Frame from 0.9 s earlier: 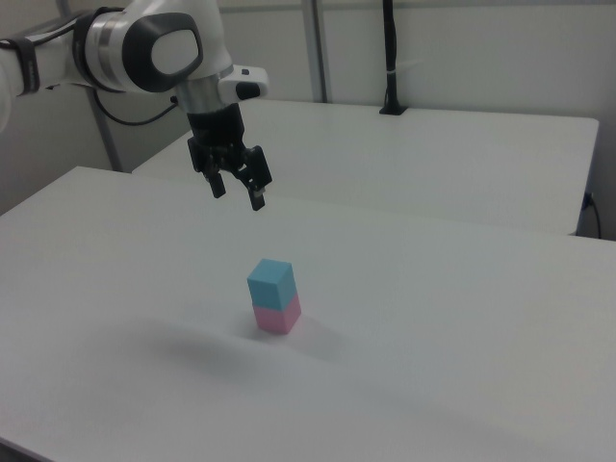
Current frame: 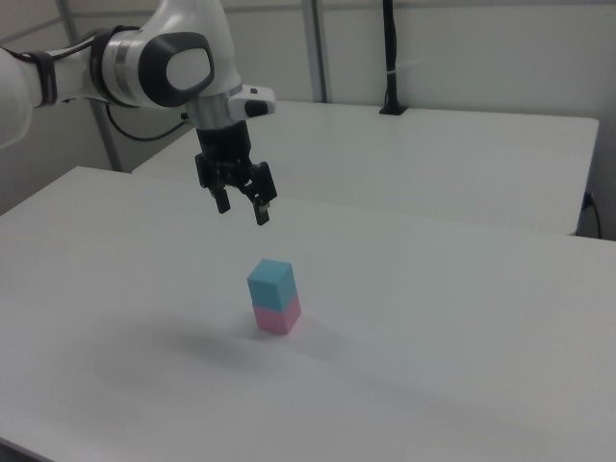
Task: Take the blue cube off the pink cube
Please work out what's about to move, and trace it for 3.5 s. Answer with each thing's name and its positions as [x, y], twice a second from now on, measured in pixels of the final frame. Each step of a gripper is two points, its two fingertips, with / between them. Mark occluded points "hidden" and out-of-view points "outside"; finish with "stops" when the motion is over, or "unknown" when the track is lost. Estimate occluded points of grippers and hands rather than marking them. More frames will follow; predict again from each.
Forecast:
blue cube: [271, 284] [271, 284] [272, 282] [275, 262] [279, 243] [294, 240] [315, 247] [315, 247]
gripper: [261, 221]/[226, 211] [276, 241]/[240, 233] [289, 275]/[252, 270] [284, 280]/[260, 278] [287, 246]/[264, 244] [314, 236]/[292, 234] [327, 245]/[304, 242] [333, 219]/[300, 215]

